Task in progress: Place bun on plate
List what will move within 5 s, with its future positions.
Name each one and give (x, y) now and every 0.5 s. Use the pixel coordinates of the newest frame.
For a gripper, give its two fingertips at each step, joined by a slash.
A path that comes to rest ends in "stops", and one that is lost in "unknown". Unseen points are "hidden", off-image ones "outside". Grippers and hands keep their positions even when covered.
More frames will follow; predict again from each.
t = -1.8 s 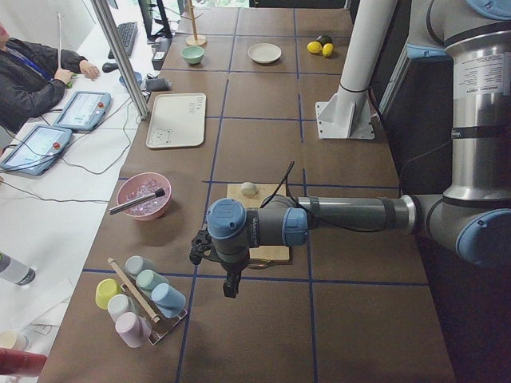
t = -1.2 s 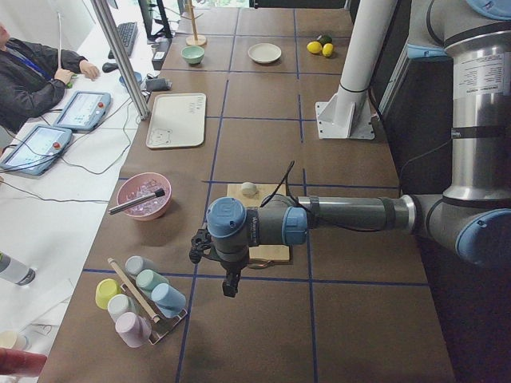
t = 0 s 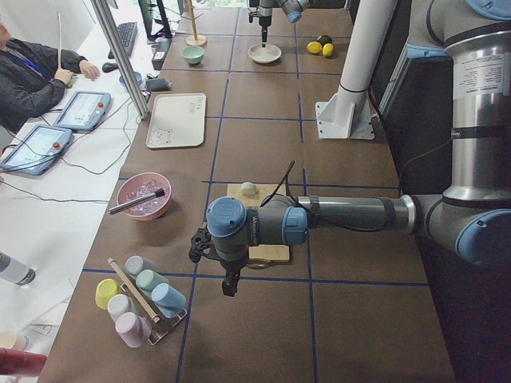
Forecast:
cream round plate: (264, 53) (263, 55) (261, 56) (260, 57) (249, 74) (248, 90) (250, 105) (252, 116) stops
left gripper: (228, 295)/(232, 290) (228, 295)/(232, 290) (228, 296)/(232, 290) (228, 296)/(232, 290) (228, 296)/(232, 290) (228, 296)/(232, 290) (228, 296)/(232, 290) (226, 294)/(230, 289) (221, 290)/(225, 284) (216, 285)/(220, 279) (207, 268)/(212, 263)
right gripper: (264, 48)/(264, 44) (263, 48)/(263, 44) (262, 48)/(262, 45) (260, 48)/(260, 45) (251, 65)/(251, 63) (250, 79)/(252, 76) (252, 93)/(253, 90) (252, 90)/(253, 87) (247, 58)/(249, 55) (243, 26)/(244, 23) outside

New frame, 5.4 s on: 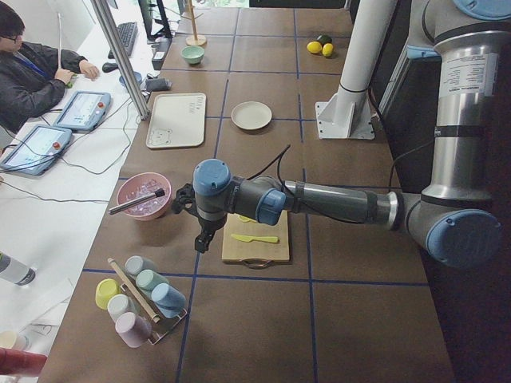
small white bun: hidden (248, 189) (248, 189) (248, 186) (248, 181) (248, 176) (250, 133) (254, 123) (258, 116) stops
left gripper: (200, 252)/(205, 247) (228, 203)/(232, 198) (239, 193)/(242, 188) (241, 189)/(244, 184) (241, 185)/(244, 180) (241, 181)/(244, 176) (246, 137)/(248, 132) (251, 126)/(253, 121) (256, 119)/(259, 114) (257, 118)/(258, 113) (247, 142)/(249, 138)

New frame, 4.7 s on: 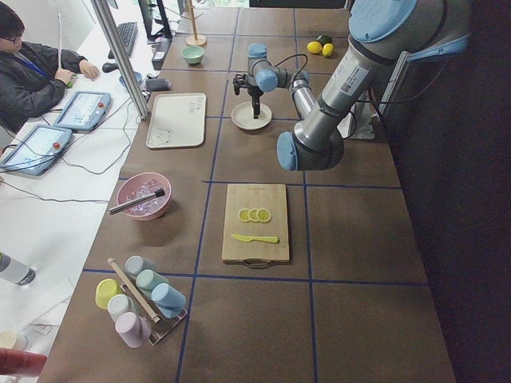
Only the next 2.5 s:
left gripper: (256, 119)/(257, 114) (240, 159)/(244, 157) (225, 199)/(230, 199) (228, 231)/(233, 230) (237, 262)/(240, 258) (244, 284)/(244, 278)

